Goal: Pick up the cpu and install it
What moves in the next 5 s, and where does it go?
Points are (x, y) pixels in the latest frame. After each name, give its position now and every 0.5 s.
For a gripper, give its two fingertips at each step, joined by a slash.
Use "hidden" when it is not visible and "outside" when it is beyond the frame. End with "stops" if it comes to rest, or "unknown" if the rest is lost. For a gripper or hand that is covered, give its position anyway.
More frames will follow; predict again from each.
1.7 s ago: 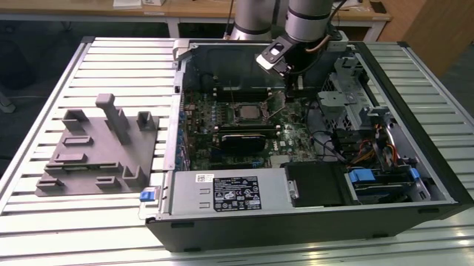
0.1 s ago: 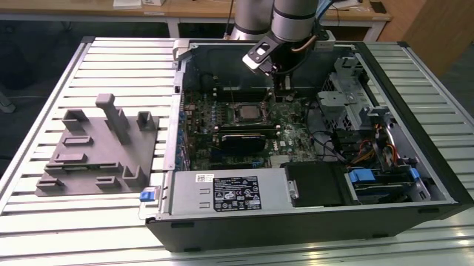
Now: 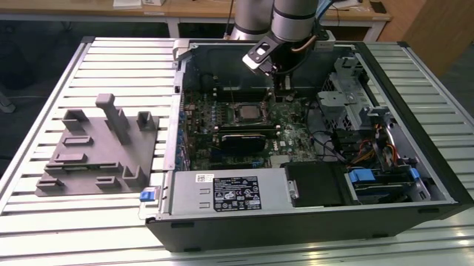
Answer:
metal CPU socket load plate: (267, 102) (266, 102) (264, 102) (261, 103) (253, 110) (250, 112) stops
gripper: (276, 104)/(276, 104) (272, 104)/(272, 104) (270, 104)/(270, 104) (269, 105)/(269, 104) (268, 105)/(268, 105) (265, 105)/(265, 105) (263, 107)/(263, 106) (261, 108)/(261, 108) (257, 109)/(257, 109) (255, 110)/(254, 110) (251, 111)/(251, 111)

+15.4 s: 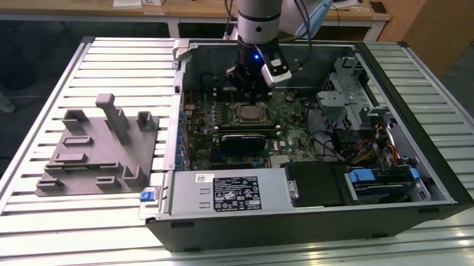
gripper: (252, 106)/(252, 106) (252, 106)/(252, 106) (252, 106)/(252, 106) (251, 106)/(251, 106) (250, 106)/(250, 106) (249, 106)/(248, 106) (247, 106)/(247, 106) (245, 106)/(245, 106) (244, 106)/(243, 106) (241, 106)/(241, 106) (238, 106)/(237, 106)

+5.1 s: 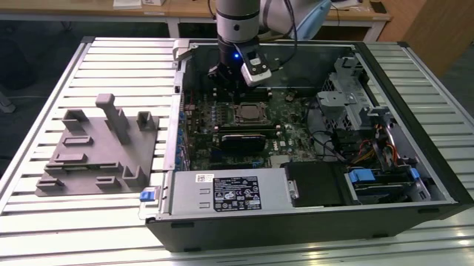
gripper: (237, 106)/(237, 106) (233, 106)/(232, 106) (229, 106)/(228, 106) (227, 106)/(226, 106) (226, 103)/(226, 103) (226, 100)/(226, 100) (226, 98)/(226, 98) (225, 96)/(225, 96) (225, 93)/(224, 93) (225, 91)/(224, 91) (224, 89)/(224, 89)

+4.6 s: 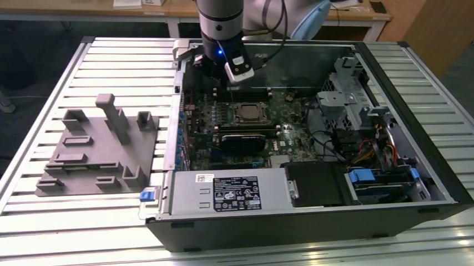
thin metal socket lever: (232, 95) (235, 95) (239, 96) (242, 97) (245, 97) stops
gripper: (225, 91)/(224, 91) (224, 89)/(224, 89) (225, 89)/(225, 89) (230, 89)/(230, 89) (237, 89)/(237, 89) (238, 89)/(237, 89) (240, 90)/(240, 90) (242, 91)/(242, 91) (243, 93)/(243, 93) stops

